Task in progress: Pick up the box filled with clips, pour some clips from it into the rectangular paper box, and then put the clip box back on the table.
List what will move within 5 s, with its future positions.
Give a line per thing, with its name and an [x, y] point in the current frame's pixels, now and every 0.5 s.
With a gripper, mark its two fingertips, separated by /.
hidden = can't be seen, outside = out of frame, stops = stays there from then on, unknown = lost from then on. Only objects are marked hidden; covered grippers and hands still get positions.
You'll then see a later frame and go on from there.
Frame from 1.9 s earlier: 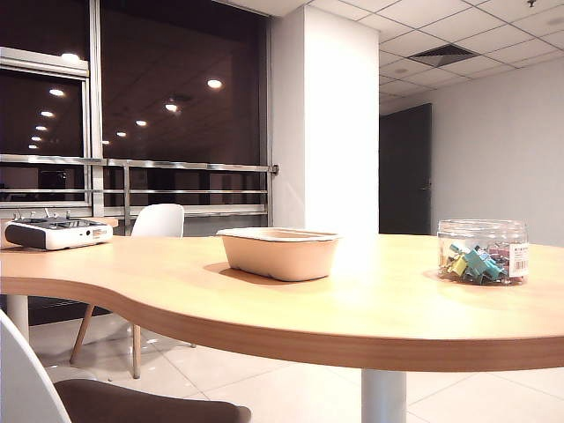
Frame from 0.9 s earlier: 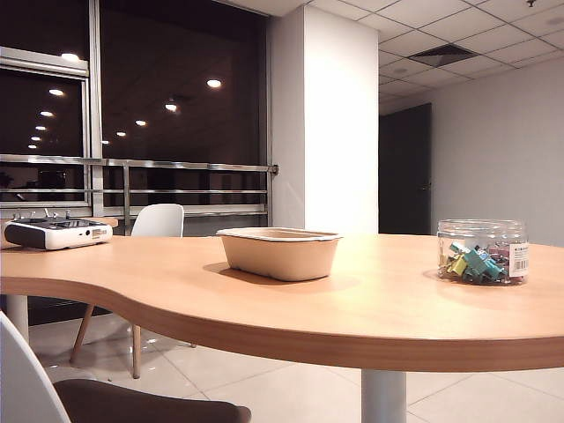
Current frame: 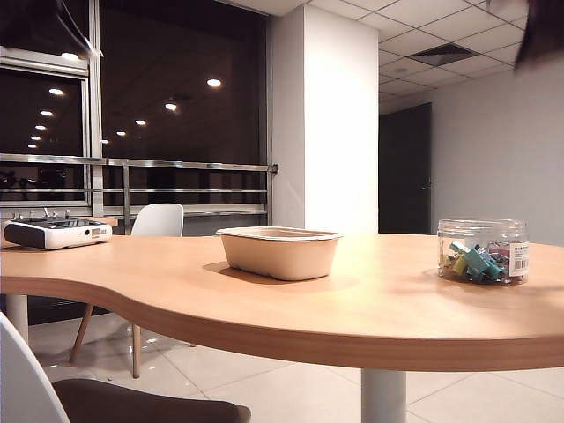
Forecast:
clear plastic clip jar: [483, 252] [483, 252] [483, 252] [483, 252] [483, 252] [483, 252] [483, 252] [481, 250] [480, 251] [472, 252] [471, 252]
colorful binder clips: [480, 264] [480, 264] [480, 264] [480, 264] [480, 264] [480, 264] [480, 264] [479, 261] [478, 264] [469, 265] [468, 265]
robot's left gripper: [87, 54]/[89, 52] [109, 77]/[130, 60] [106, 90]/[138, 64] [110, 79]/[121, 71] [155, 44]/[158, 43] stops
robot's right gripper: [513, 70]/[516, 71] [496, 168]/[524, 177] [480, 195]/[521, 209] [480, 198]/[520, 211] [479, 193]/[519, 206] [485, 225]/[525, 237] [489, 233]/[526, 245] [502, 236]/[511, 239] [499, 237]/[513, 242] [481, 238]/[505, 245] [476, 239]/[502, 246]

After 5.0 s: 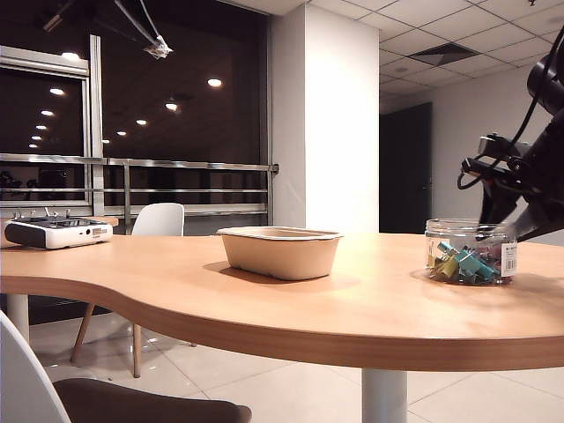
clear plastic clip jar: [471, 252] [473, 253] [474, 253] [469, 245] [450, 216] [399, 161] [323, 158] [291, 182] [281, 185] [272, 181] [262, 175]
colorful binder clips: [468, 265] [470, 266] [471, 266] [464, 257] [444, 226] [393, 171] [318, 168] [286, 193] [276, 194] [268, 189] [260, 183]
robot's right gripper: [477, 239]/[501, 247] [480, 251]/[499, 257] [477, 244]/[498, 250] [486, 248]/[490, 249] [483, 239]/[487, 240] [415, 160]/[418, 161] [341, 147]/[344, 148] [310, 182]/[313, 183] [292, 181]/[294, 181] [283, 169]/[285, 169] [265, 155]/[267, 154]

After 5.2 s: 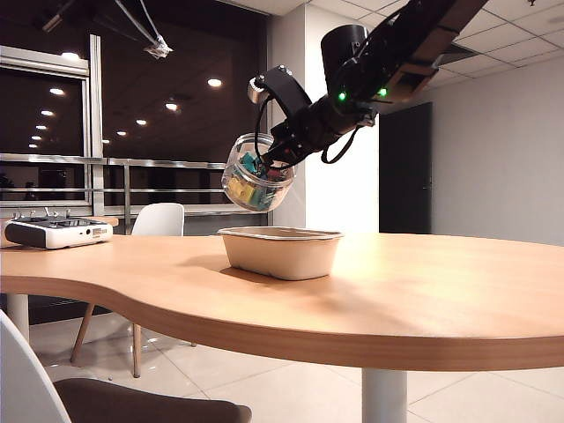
clear plastic clip jar: [259, 173] [262, 176] [266, 160] [267, 145] [269, 132] [270, 117] [270, 117] [270, 128] [270, 159] [268, 171] [265, 180]
colorful binder clips: [256, 181] [260, 182] [264, 163] [266, 148] [268, 135] [269, 122] [270, 123] [271, 134] [271, 165] [269, 176] [266, 185]
robot's right gripper: [267, 156]/[269, 155] [269, 150]/[271, 149] [278, 142]/[281, 140] [281, 121]/[284, 119] [285, 107]/[288, 105] [287, 94]/[290, 92] [288, 89]/[291, 87] [287, 99]/[290, 97] [285, 136]/[287, 134] [286, 146]/[288, 145] [276, 158]/[279, 155]

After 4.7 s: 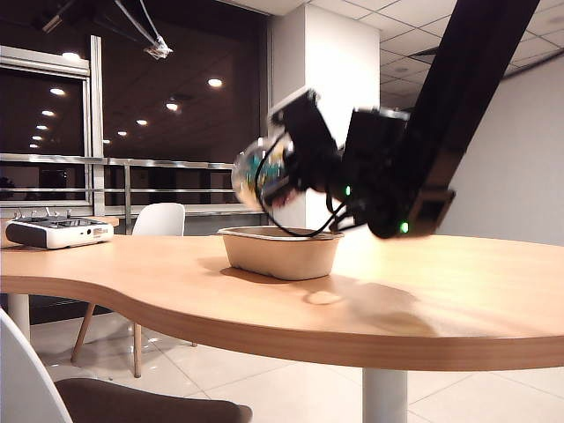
clear plastic clip jar: [269, 174] [263, 184] [262, 179] [266, 177] [269, 179] [269, 160] [269, 161] [269, 167] [271, 167] [273, 171] [273, 162]
colorful binder clips: [269, 179] [263, 190] [263, 186] [266, 185] [268, 188] [269, 171] [272, 174] [273, 182] [274, 182] [275, 185] [274, 174]
robot's right gripper: [285, 152]/[288, 150] [269, 157]/[272, 155] [270, 149]/[272, 146] [268, 144]/[269, 141] [268, 144]/[270, 140] [271, 129]/[272, 126] [262, 125]/[263, 121] [261, 134]/[262, 130] [265, 114]/[265, 110] [267, 135]/[268, 132] [273, 128]/[273, 124]

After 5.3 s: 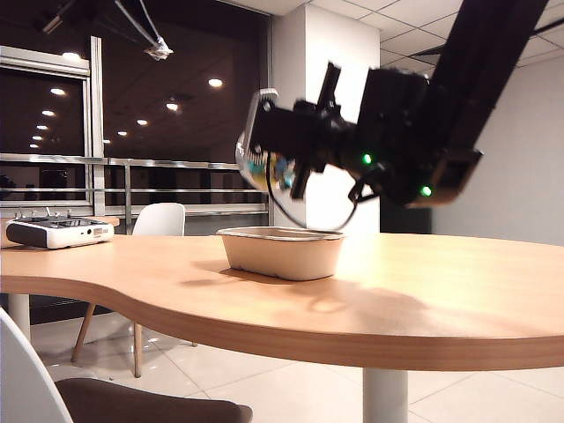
clear plastic clip jar: [273, 157] [266, 145] [266, 150] [269, 162] [272, 163] [272, 166] [272, 180] [274, 180] [278, 174] [279, 165] [278, 146]
colorful binder clips: [273, 169] [268, 161] [269, 167] [273, 180] [275, 181] [277, 185] [276, 198] [277, 198] [279, 188] [282, 184] [280, 166]
robot's right gripper: [272, 122]/[273, 118] [247, 105]/[247, 101] [256, 115]/[257, 112] [260, 131]/[260, 127] [261, 114]/[261, 110] [262, 133]/[262, 129] [261, 157]/[261, 153] [267, 153]/[267, 149] [276, 138]/[277, 134] [274, 129]/[275, 125] [272, 111]/[272, 107]

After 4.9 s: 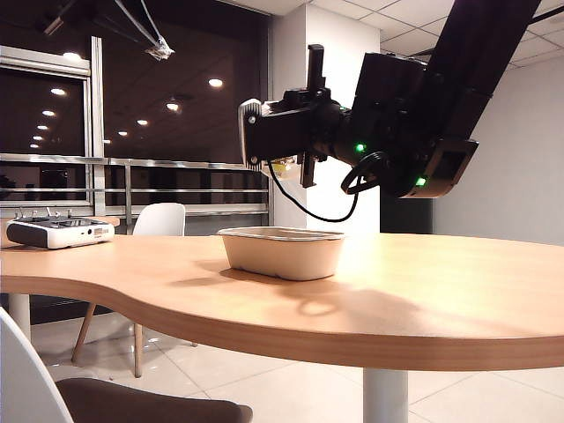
clear plastic clip jar: [279, 142] [280, 171] [353, 84] [400, 76] [429, 139] [435, 188] [361, 141] [312, 128] [284, 144] [279, 166] [276, 181]
colorful binder clips: [280, 162] [278, 186] [347, 100] [390, 100] [421, 160] [429, 207] [359, 162] [315, 147] [291, 159] [285, 181] [281, 198]
robot's right gripper: [271, 109]/[271, 105] [275, 140]/[277, 136] [363, 57]/[365, 55] [419, 62]/[422, 61] [450, 137]/[454, 137] [458, 188]/[461, 188] [381, 138]/[384, 138] [313, 131]/[315, 130] [300, 117]/[302, 114] [287, 151]/[288, 148] [274, 148]/[275, 144]

